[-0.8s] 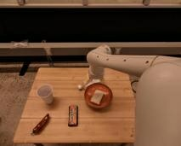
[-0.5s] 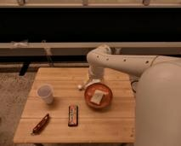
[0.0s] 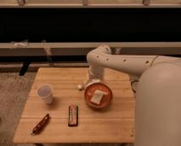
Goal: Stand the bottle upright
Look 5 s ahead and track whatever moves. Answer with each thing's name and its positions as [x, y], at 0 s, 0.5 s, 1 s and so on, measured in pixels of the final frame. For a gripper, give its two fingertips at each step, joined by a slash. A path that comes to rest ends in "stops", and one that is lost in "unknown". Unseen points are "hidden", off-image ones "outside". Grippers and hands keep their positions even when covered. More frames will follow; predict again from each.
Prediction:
robot's right gripper: [85, 85]/[101, 83] [85, 85]/[101, 83] [85, 85]/[101, 83] [85, 85]/[101, 83] [81, 86]/[95, 80] [73, 90]/[82, 78] [74, 93]/[81, 79] [76, 93]/[82, 80] [77, 93]/[83, 80] [78, 89]/[81, 83] [79, 85]/[79, 84]

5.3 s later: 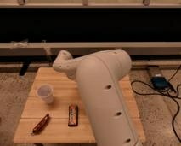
clear plastic bottle with white label: hidden [91, 79] [89, 78] [86, 76] [84, 75] [83, 75] [82, 75] [81, 76] [80, 77] stops
robot's right gripper: [78, 82]/[78, 81] [76, 76]/[77, 76] [75, 72]/[76, 72] [76, 68]/[77, 67] [78, 65]/[78, 65] [80, 64]/[81, 64] [81, 64]/[81, 64] [77, 66]/[80, 65] [71, 69]/[83, 65] [70, 70]/[85, 65] [71, 70]/[86, 65]

